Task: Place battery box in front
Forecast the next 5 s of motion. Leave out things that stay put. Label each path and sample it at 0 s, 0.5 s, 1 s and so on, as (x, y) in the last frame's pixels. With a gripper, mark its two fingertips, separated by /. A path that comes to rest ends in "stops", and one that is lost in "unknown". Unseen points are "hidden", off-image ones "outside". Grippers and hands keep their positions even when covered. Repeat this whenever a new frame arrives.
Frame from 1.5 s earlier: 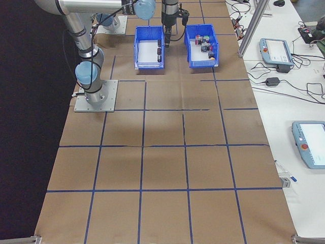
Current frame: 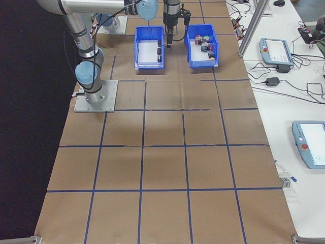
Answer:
blue bin with black batteries: (149, 47) (149, 47) (149, 47) (149, 47) (149, 47) (149, 47) (149, 47) (149, 47) (150, 47) (153, 43) (164, 35)
blue bin with colored push buttons: (202, 46) (202, 46) (202, 46) (202, 46) (202, 46) (202, 46) (202, 46) (202, 46) (204, 44) (209, 43) (213, 51)
right gripper: (169, 48)/(170, 43) (173, 44)/(179, 42) (176, 40)/(187, 41) (179, 37)/(194, 38) (181, 32)/(196, 33) (182, 33)/(196, 32) (182, 38)/(195, 37) (182, 42)/(193, 41) (186, 39)/(191, 39) (192, 36)/(194, 36) (195, 43)/(198, 43)
left gripper: outside outside outside outside (128, 36)/(142, 35) (129, 37)/(142, 37) (130, 40)/(141, 40) (131, 43)/(141, 43) (135, 41)/(139, 41) (138, 37)/(141, 37) (149, 29)/(151, 29)

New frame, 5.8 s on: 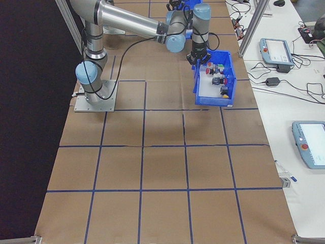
blue bin with black batteries: (191, 18) (197, 29) (203, 40) (205, 46) (205, 48) stops
blue bin with colored push buttons: (215, 78) (203, 82) (191, 86) (183, 87) (179, 86) (173, 84) (167, 81) (163, 77) (161, 69) (160, 60) (160, 55)
right gripper: (197, 67)/(200, 67) (185, 72)/(188, 72) (173, 76)/(176, 76) (165, 78)/(168, 78) (161, 77)/(164, 77) (156, 74)/(158, 74) (150, 71)/(153, 71) (146, 66)/(149, 66) (145, 59)/(147, 59) (143, 51)/(146, 51) (144, 47)/(146, 47)
left gripper: (175, 12)/(177, 12) (181, 22)/(184, 22) (187, 33)/(190, 33) (190, 40)/(193, 40) (189, 41)/(192, 41) (189, 42)/(192, 42) (189, 42)/(193, 42) (187, 38)/(192, 39) (180, 24)/(188, 27) (173, 11)/(184, 16) outside

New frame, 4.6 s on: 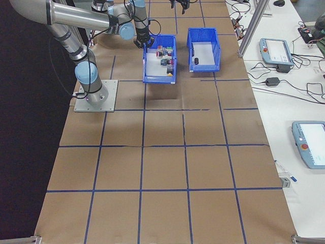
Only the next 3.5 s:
right gripper: (143, 50)/(146, 50) (144, 47)/(147, 47) (144, 47)/(147, 47) (145, 46)/(152, 45) (147, 42)/(160, 41) (155, 45)/(164, 42) (164, 48)/(167, 44) (171, 51)/(169, 46)

